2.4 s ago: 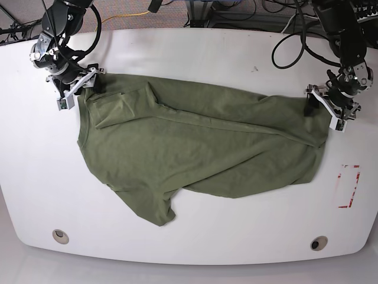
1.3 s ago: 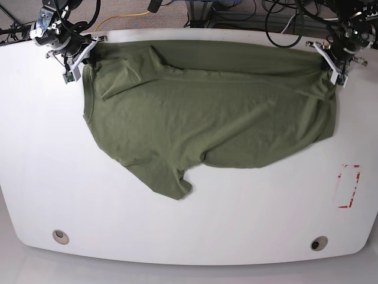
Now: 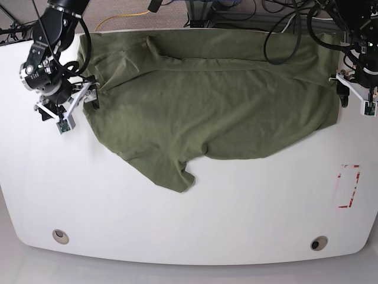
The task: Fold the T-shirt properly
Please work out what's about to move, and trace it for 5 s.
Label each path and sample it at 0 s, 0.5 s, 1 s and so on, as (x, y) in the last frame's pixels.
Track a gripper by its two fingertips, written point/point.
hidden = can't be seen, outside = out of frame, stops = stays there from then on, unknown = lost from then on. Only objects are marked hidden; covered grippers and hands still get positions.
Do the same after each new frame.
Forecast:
olive green T-shirt: (205, 98) (205, 98) (205, 98) (205, 98) (207, 99) (207, 99) (208, 100) (211, 100) (213, 92) (214, 79) (214, 75)
robot's left gripper: (370, 110)/(348, 107) (376, 120)/(354, 118) (376, 117)/(354, 114) (375, 117)/(353, 115) (372, 125)/(351, 124) (344, 132)/(321, 131) (328, 138)/(323, 138) (341, 142)/(340, 142) (344, 134)/(343, 134) (341, 116)/(340, 116) (342, 108)/(337, 107)
robot's right gripper: (92, 107)/(66, 115) (112, 151)/(89, 159) (139, 168)/(122, 174) (146, 167)/(130, 171) (153, 165)/(147, 167) (153, 165)/(147, 167) (149, 165)/(148, 165) (139, 168)/(138, 168) (127, 148)/(126, 149) (133, 94)/(132, 94) (137, 76)/(119, 88)

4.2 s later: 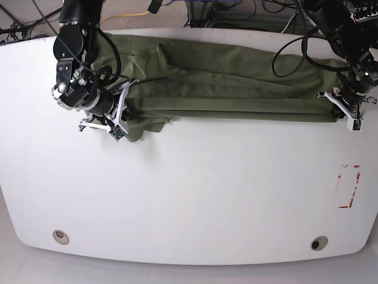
olive green T-shirt: (214, 83) (214, 76) (214, 75) (215, 75) (216, 76) (216, 76) (219, 78) (223, 80) (224, 80) (226, 79) (227, 78)
robot's left gripper: (341, 124)/(340, 124) (340, 114)/(339, 114) (352, 107)/(335, 104) (366, 122)/(348, 121) (348, 118)/(330, 115) (359, 126)/(343, 126) (339, 131)/(324, 130) (338, 130)/(337, 130) (357, 119)/(356, 119) (361, 99)/(356, 99) (377, 111)/(358, 109)
robot's right gripper: (129, 122)/(128, 122) (131, 88)/(128, 90) (137, 76)/(119, 88) (116, 88)/(97, 97) (143, 94)/(128, 101) (143, 93)/(125, 101) (142, 91)/(125, 99) (142, 91)/(125, 99) (142, 91)/(124, 99) (143, 91)/(125, 100) (148, 99)/(131, 108)

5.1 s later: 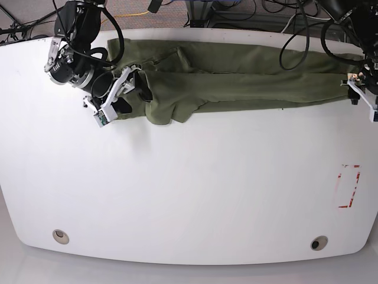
olive green T-shirt: (227, 78) (229, 78) (229, 78) (229, 78) (228, 80) (215, 93) (211, 97) (211, 97) (211, 95) (200, 96) (189, 96)
robot's left gripper: (377, 111)/(357, 109) (356, 92)/(337, 90) (356, 93)/(339, 91) (355, 96)/(337, 94) (355, 96)/(337, 95) (340, 105)/(321, 102) (362, 107)/(337, 106) (352, 96)/(329, 97) (331, 97)/(329, 97) (305, 107)/(302, 106) (249, 126)/(244, 123)
robot's right gripper: (150, 101)/(132, 111) (165, 94)/(149, 103) (128, 92)/(121, 94) (137, 95)/(121, 102) (167, 85)/(159, 88) (142, 103)/(135, 106) (142, 105)/(134, 108) (142, 105)/(135, 108) (144, 103)/(136, 106) stops

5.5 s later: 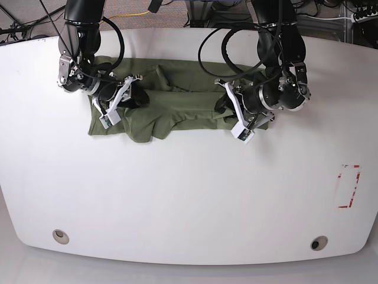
olive green T-shirt: (179, 96) (178, 97) (178, 99) (177, 99) (177, 99) (177, 99) (175, 102) (169, 110) (165, 117) (173, 117) (176, 118)
robot's left gripper: (223, 121)/(218, 118) (201, 125)/(187, 112) (185, 128)/(171, 110) (259, 129)/(242, 115) (264, 108)/(248, 95) (262, 108)/(246, 95) (262, 109)/(246, 96) (246, 118)/(230, 107) (214, 120)/(199, 108) (210, 119)/(196, 106) (231, 136)/(214, 126)
robot's right gripper: (145, 103)/(138, 106) (145, 103)/(138, 106) (145, 106)/(138, 109) (144, 111)/(135, 116) (90, 118)/(74, 116) (104, 109)/(91, 106) (115, 108)/(113, 108) (108, 122)/(107, 122) (144, 135)/(143, 135) (180, 141)/(174, 143) (203, 141)/(182, 152)

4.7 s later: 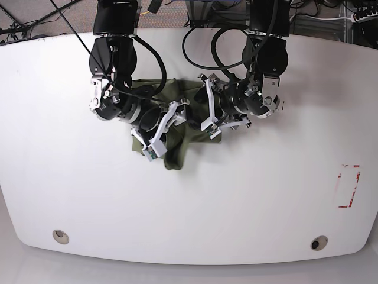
olive green T-shirt: (176, 117) (177, 118) (177, 118) (176, 118) (176, 117) (175, 117) (175, 117) (176, 113) (203, 114) (239, 124) (246, 125)
robot's left gripper: (212, 119)/(197, 106) (261, 148)/(243, 138) (330, 144)/(313, 138) (327, 139)/(309, 133) (324, 146)/(306, 139) (264, 147)/(248, 134) (206, 129)/(192, 112) (221, 120)/(208, 104) (248, 153)/(235, 138) (258, 177)/(245, 160) (267, 155)/(249, 144)
robot's right gripper: (195, 133)/(175, 141) (203, 137)/(184, 147) (180, 128)/(160, 136) (185, 113)/(166, 122) (243, 88)/(226, 103) (182, 122)/(163, 132) (149, 154)/(139, 157) (155, 144)/(145, 147) (167, 117)/(158, 123) (218, 110)/(209, 116) (202, 117)/(193, 123)

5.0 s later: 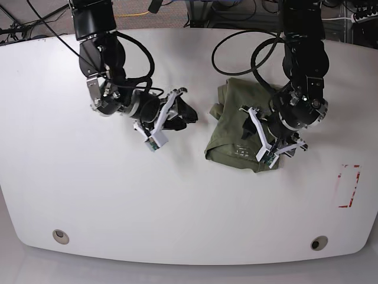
olive green T-shirt: (246, 125) (251, 132) (305, 120) (372, 104) stops
robot's left gripper: (266, 155)/(247, 144) (257, 139)/(235, 132) (346, 130)/(326, 124) outside/(369, 113) (353, 152)/(332, 145) (305, 114)/(280, 111) (278, 23)/(253, 18) outside outside (258, 10)/(243, 11) (264, 7)/(248, 7)
robot's right gripper: (198, 119)/(189, 125) (162, 128)/(153, 131) (165, 122)/(156, 126) (167, 120)/(157, 124) (143, 129)/(132, 135) (116, 105)/(104, 109) (108, 33)/(97, 36) outside outside (129, 8)/(120, 7) (138, 5)/(129, 5)

